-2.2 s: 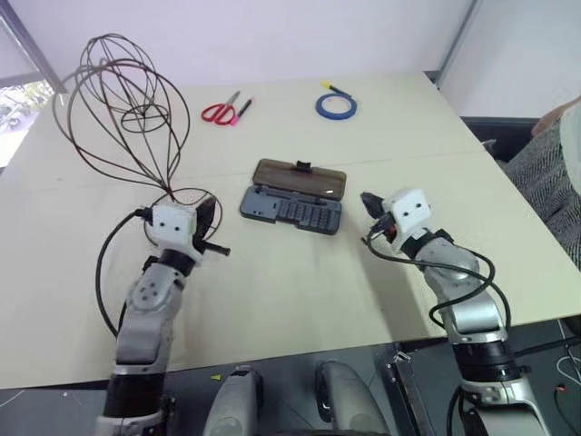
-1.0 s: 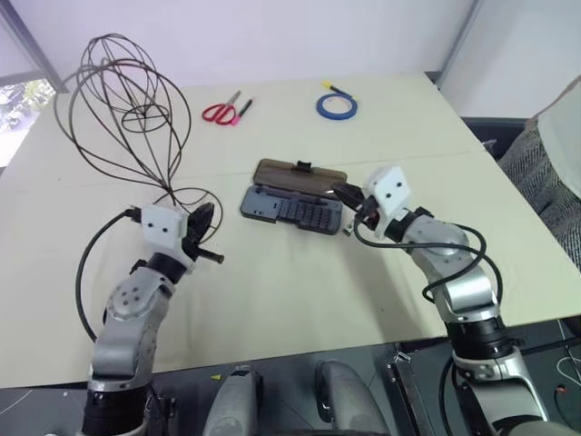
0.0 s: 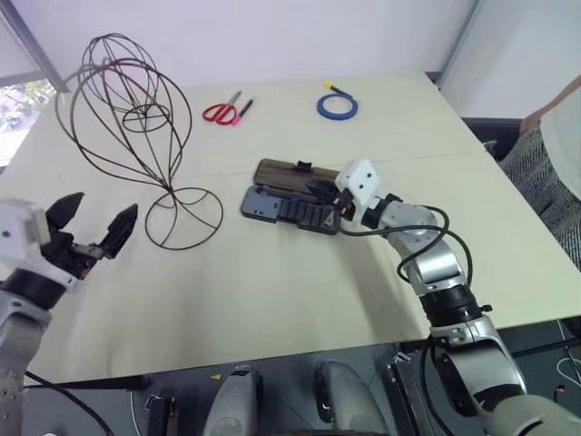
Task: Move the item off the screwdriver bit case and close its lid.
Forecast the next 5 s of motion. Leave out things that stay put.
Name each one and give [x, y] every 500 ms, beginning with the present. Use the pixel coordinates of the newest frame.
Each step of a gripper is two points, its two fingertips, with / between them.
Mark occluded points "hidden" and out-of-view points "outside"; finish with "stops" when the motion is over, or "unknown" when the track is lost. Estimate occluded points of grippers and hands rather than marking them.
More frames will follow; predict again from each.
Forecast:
large wire hat stand: [138, 151] [136, 150] [112, 149] [60, 170] [26, 208] [18, 215] [15, 226] [16, 231] [15, 239] [14, 251] [13, 258]
left gripper: [83, 193]/[137, 204] [86, 163]/[122, 169] [96, 159]/[103, 161] [76, 156]/[83, 157] outside outside outside [0, 173]/[26, 167] [38, 180]/[68, 179] [102, 192]/[137, 198] [168, 192]/[202, 208]
right gripper: [305, 183]/[308, 180] [316, 177]/[318, 174] [322, 175]/[325, 172] [317, 175]/[320, 171] [311, 174]/[314, 170] [311, 174]/[314, 171] [310, 176]/[312, 173] [308, 178]/[311, 174] [310, 179]/[313, 175] [313, 181]/[315, 177] [320, 171]/[323, 167]

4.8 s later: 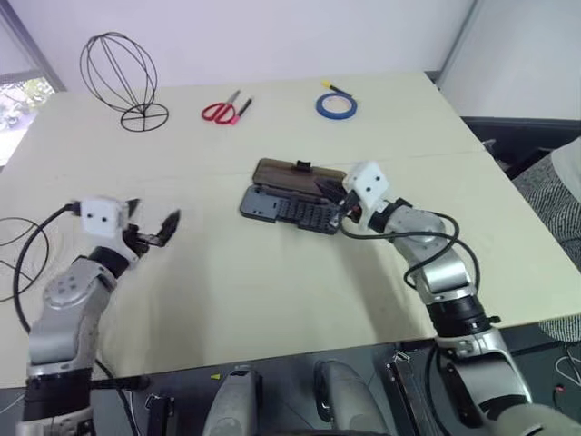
screwdriver bit case with smoky lid: [294, 196] [294, 196] [294, 196] [293, 196] [289, 195] [289, 196] [289, 199] [285, 201] [284, 201] [299, 223] [305, 228]
left gripper: [140, 199]/[179, 210] [199, 187]/[226, 208] [215, 194]/[239, 216] [246, 192]/[270, 218] [247, 183]/[273, 205] [233, 180]/[261, 203] [228, 180]/[256, 202] [224, 174]/[253, 197] [225, 174]/[254, 196] [217, 165]/[247, 187] [217, 163]/[247, 185]
right gripper: [314, 182]/[317, 178] [327, 162]/[329, 158] [332, 170]/[337, 164] [344, 171]/[359, 155] [327, 169]/[345, 151] [320, 181]/[337, 164] [328, 183]/[340, 171] [327, 183]/[336, 175] [325, 186]/[331, 181] [324, 191]/[330, 186] [330, 198]/[335, 193]

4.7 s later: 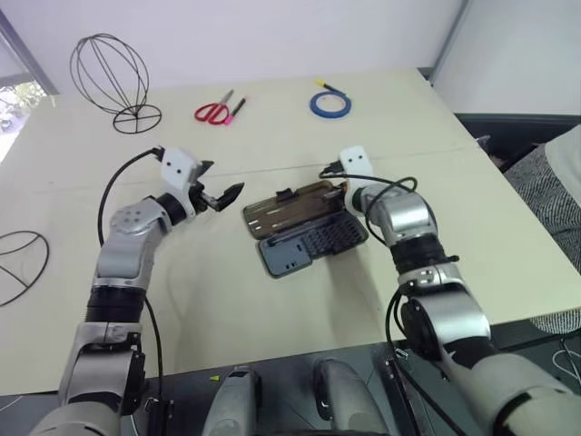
screwdriver bit case with smoky lid: [305, 228] [304, 228] [304, 229] [303, 229] [303, 229] [306, 232] [304, 240] [294, 249] [289, 253] stops
left gripper: [214, 162]/[244, 183] [220, 164]/[249, 186] [225, 167]/[254, 188] [227, 168]/[256, 189] [227, 168]/[256, 189] [227, 169]/[256, 191] [226, 169]/[255, 190] [230, 169]/[259, 190] [232, 169]/[261, 191] [231, 169]/[261, 191] [228, 166]/[257, 189]
right gripper: [326, 194]/[331, 189] [332, 201]/[337, 196] [338, 207]/[343, 203] [331, 202]/[350, 195] [322, 197]/[355, 188] [336, 204]/[352, 198] [342, 214]/[347, 210] [335, 219]/[340, 216] [330, 220]/[336, 216] [329, 222]/[334, 218] [322, 211]/[340, 205]

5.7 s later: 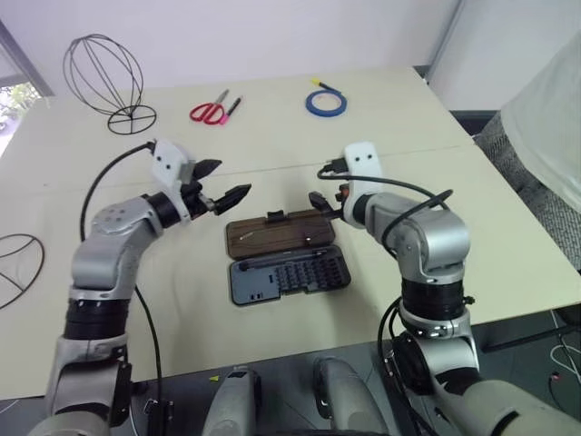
screwdriver bit case with smoky lid: [287, 257] [288, 257] [289, 257] [289, 257] [289, 257] [288, 256] [275, 250] [266, 244] [258, 241] stops
left gripper: [221, 162]/[251, 185] [233, 224]/[248, 239] [250, 276]/[251, 280] [257, 271]/[258, 275] [260, 268]/[261, 272] [257, 268]/[258, 272] [250, 261]/[251, 264] [252, 224]/[253, 228] [252, 168]/[253, 172] [194, 161]/[196, 164] [202, 195]/[203, 197]
right gripper: [310, 193]/[350, 183] [299, 186]/[331, 166] [291, 187]/[315, 159] [301, 209]/[312, 177] [305, 223]/[314, 193] [309, 215]/[314, 204] [305, 209]/[307, 205] [299, 202]/[300, 198] [292, 195]/[293, 191] stops

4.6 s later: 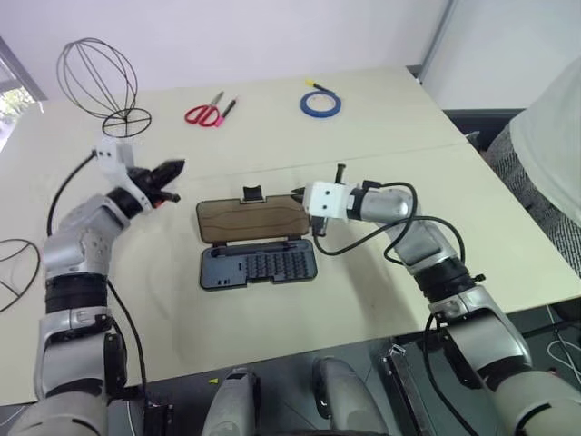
screwdriver bit case with smoky lid: [256, 242] [256, 242] [260, 247] [260, 250] [265, 261] [269, 267] stops
left gripper: [182, 160]/[184, 163] [207, 203]/[208, 206] [219, 213]/[220, 217] [220, 222]/[220, 225] [214, 226]/[215, 230] [212, 225]/[212, 229] [255, 226]/[255, 229] [273, 228]/[272, 232] [283, 236]/[282, 240] [279, 237]/[278, 241] [283, 236]/[283, 240]
right gripper: [290, 196]/[291, 191] [289, 196]/[290, 191] [289, 215]/[293, 173] [307, 208]/[322, 170] [305, 213]/[323, 184] [295, 235]/[309, 218] [267, 318]/[268, 314] [272, 302]/[274, 298] [270, 295]/[271, 292] [261, 294]/[263, 291] [260, 289]/[262, 285]

